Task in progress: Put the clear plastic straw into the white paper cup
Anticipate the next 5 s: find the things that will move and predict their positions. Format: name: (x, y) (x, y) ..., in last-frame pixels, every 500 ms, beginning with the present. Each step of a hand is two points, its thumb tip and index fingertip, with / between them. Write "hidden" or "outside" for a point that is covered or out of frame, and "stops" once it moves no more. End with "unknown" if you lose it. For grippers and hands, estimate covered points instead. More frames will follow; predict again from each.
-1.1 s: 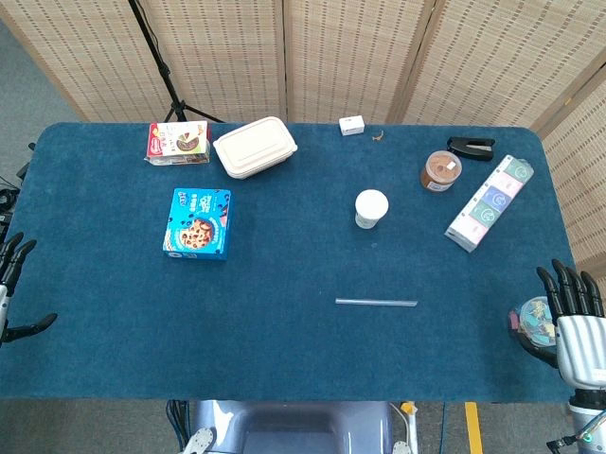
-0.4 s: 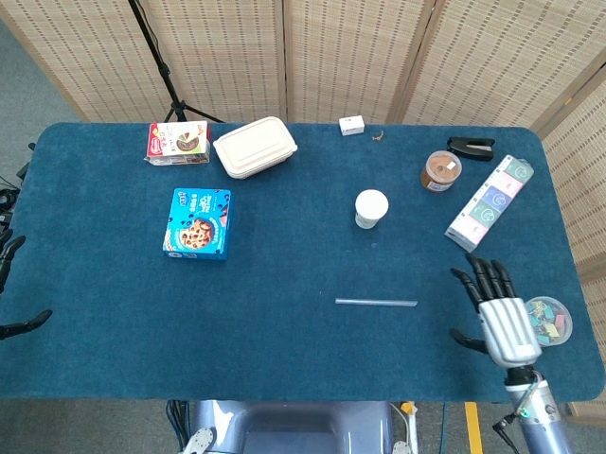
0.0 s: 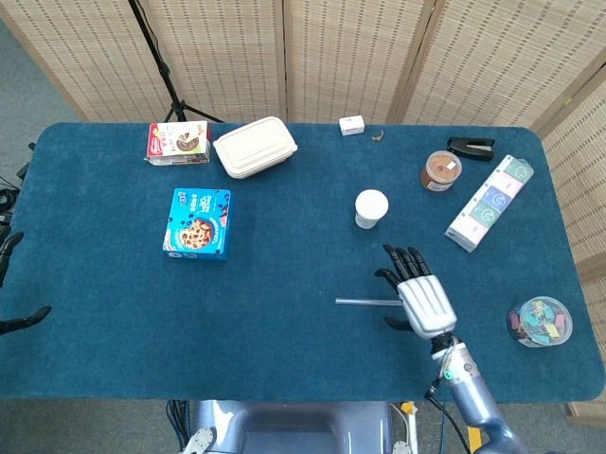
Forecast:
clear plastic straw: (376, 303) (376, 303) (376, 303) (376, 302) (376, 301) (376, 299) (374, 289) (368, 257) (364, 209) (351, 183) (354, 174)
left robot hand: (50, 307)/(23, 233) (41, 308)/(7, 236) (38, 308)/(2, 237) (38, 308)/(1, 237) (38, 308)/(1, 237) (38, 308)/(1, 237) (38, 309)/(2, 237) (39, 310)/(7, 236) (41, 308)/(11, 234) stops
right robot hand: (385, 320)/(376, 274) (354, 312)/(344, 281) (344, 307)/(338, 288) (348, 305)/(343, 292) (350, 304)/(346, 295) (350, 303)/(348, 295) (349, 295)/(348, 287) (343, 264)/(343, 254) (338, 213)/(339, 204) (339, 176)/(343, 166) (348, 162)/(355, 152)

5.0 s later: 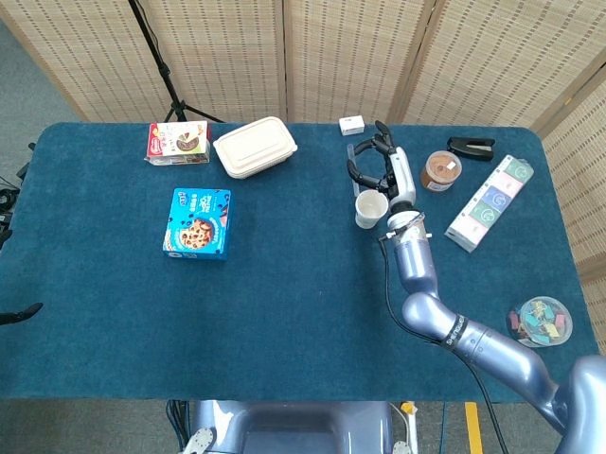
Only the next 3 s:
clear plastic straw: (354, 174) (358, 177) (365, 181) (367, 189) (362, 201) (361, 211) (363, 213)
right robot hand: (348, 162)/(355, 152) (355, 163)/(361, 155) (361, 168)/(366, 160) (362, 177)/(367, 169) (359, 188)/(366, 167) (366, 186)/(379, 145) (405, 218)/(418, 158)

